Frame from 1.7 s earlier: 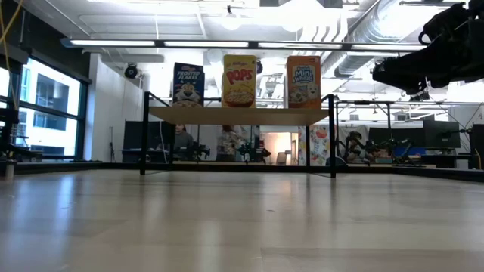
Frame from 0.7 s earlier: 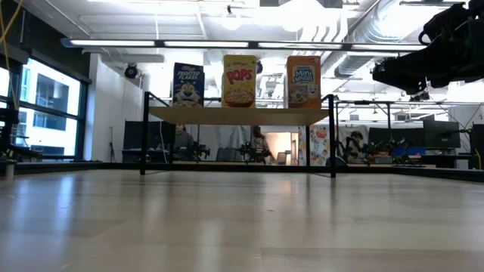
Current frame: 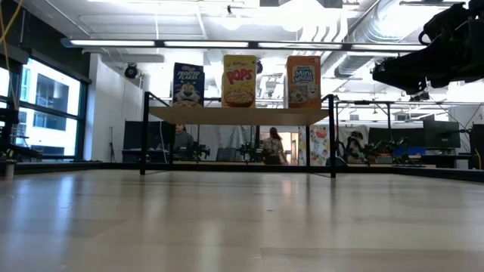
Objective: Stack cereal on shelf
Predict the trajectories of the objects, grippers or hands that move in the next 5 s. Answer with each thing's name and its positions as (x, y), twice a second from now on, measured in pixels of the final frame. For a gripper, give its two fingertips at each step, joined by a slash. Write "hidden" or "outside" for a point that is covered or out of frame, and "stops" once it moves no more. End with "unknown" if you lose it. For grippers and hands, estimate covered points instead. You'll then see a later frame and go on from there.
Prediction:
blue Frosted Flakes cereal box: hidden hidden hidden hidden hidden hidden (37, 83) (101, 58) (149, 46) (171, 54) (180, 70)
robot's left gripper: outside outside outside outside outside outside (20, 55)/(26, 49) (115, 48)/(116, 42) (153, 36)/(152, 32) (175, 42)/(173, 40) (185, 60)/(182, 57)

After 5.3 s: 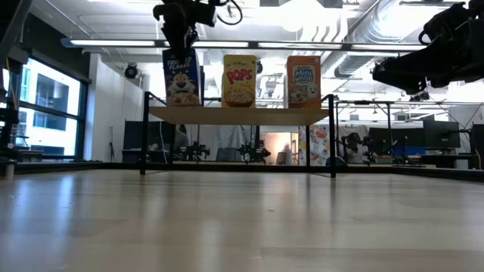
robot's left gripper: (186, 68)/(183, 65) (190, 70)/(187, 68) (190, 73)/(186, 70) (191, 73)/(187, 70) (189, 66)/(185, 63) (183, 44)/(181, 40) (178, 22)/(177, 9) (168, 11)/outside (152, 35)/(139, 17) (142, 53)/(126, 43) (141, 55)/(128, 43)

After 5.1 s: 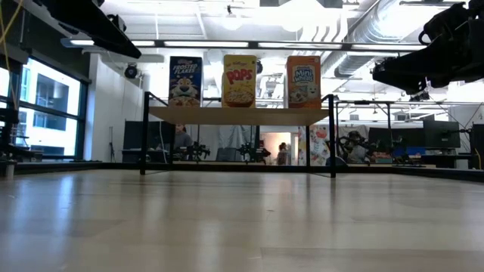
robot's left gripper: (142, 55)/(128, 43) (140, 58)/(124, 50) (138, 84)/(126, 72) (135, 101)/(127, 90) (132, 92)/(122, 88) (132, 78)/(121, 83) (130, 58)/(122, 56) (133, 68)/(131, 68) stops

